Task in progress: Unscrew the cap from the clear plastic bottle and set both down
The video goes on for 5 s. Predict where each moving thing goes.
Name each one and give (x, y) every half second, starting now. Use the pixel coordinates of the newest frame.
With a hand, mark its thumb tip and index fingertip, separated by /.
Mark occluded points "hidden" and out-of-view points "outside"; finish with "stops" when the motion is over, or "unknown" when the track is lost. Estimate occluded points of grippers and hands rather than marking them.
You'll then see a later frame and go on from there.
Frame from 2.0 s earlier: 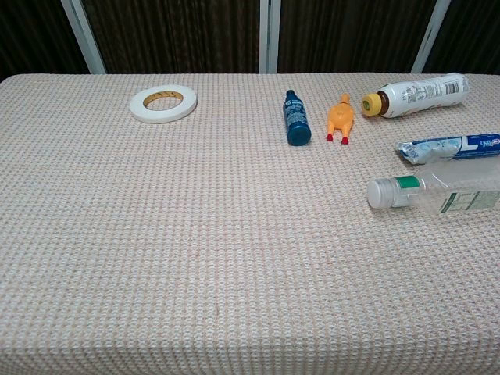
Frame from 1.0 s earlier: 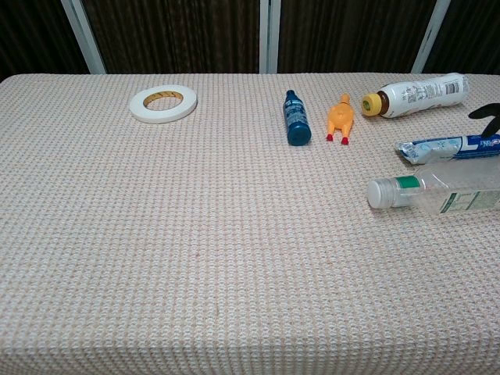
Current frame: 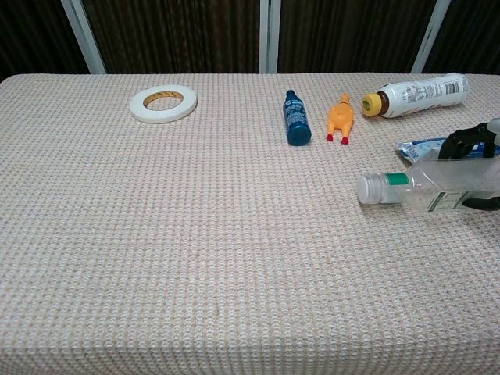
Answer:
clear plastic bottle: (439, 185) (360, 157) (249, 125) (217, 120) (210, 120) (206, 121) (206, 119) (203, 124) (204, 122) (203, 127) (204, 123)
white bottle cap: (367, 189) (280, 140) (160, 85) (122, 74) (113, 74) (112, 74) (111, 68) (109, 73) (105, 68) (104, 73) (103, 68)
left robot hand: outside outside (19, 104)/(10, 19) (83, 101)/(56, 0) (100, 100)/(84, 0) (104, 96)/(90, 0) (94, 90)/(80, 0) (97, 85)/(82, 0) (94, 90)/(79, 0) (96, 84)/(82, 0) (93, 91)/(78, 0)
right robot hand: (464, 203)/(440, 162) (382, 180)/(363, 134) (278, 151)/(260, 99) (243, 144)/(229, 94) (236, 146)/(222, 94) (233, 148)/(219, 96) (233, 145)/(219, 94) (231, 150)/(216, 99) (232, 148)/(216, 97) (230, 153)/(215, 102) (232, 149)/(216, 98)

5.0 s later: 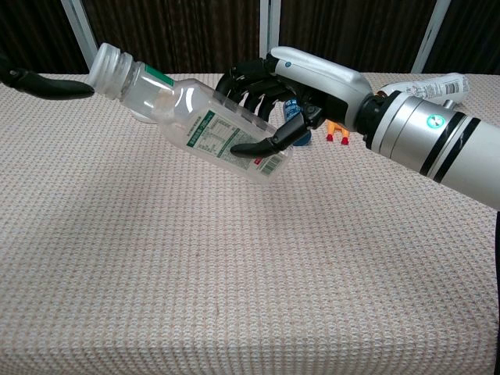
clear plastic bottle: (204, 123) (204, 123) (205, 119) (204, 118) (205, 116) (204, 117) (201, 118) (208, 113) (259, 134) (295, 149) (292, 169)
white bottle cap: (103, 68) (102, 68) (104, 61) (103, 60) (105, 59) (104, 58) (101, 53) (88, 48) (66, 128) (71, 183) (83, 189)
left robot hand: (93, 91)/(78, 0) (91, 87)/(78, 0) (84, 103)/(92, 9) (86, 94)/(114, 29) (89, 85)/(118, 34) (94, 81)/(119, 34) (95, 78)/(116, 31) (83, 75)/(103, 27) (60, 145)/(81, 113) (57, 188)/(79, 155) (40, 166)/(71, 95)
right robot hand: (232, 149)/(216, 98) (231, 150)/(216, 98) (234, 146)/(218, 94) (233, 146)/(218, 93) (233, 144)/(219, 91) (232, 144)/(218, 91) (230, 145)/(215, 92) (239, 142)/(224, 88) (289, 155)/(269, 111) (321, 165)/(298, 123) (335, 172)/(299, 115)

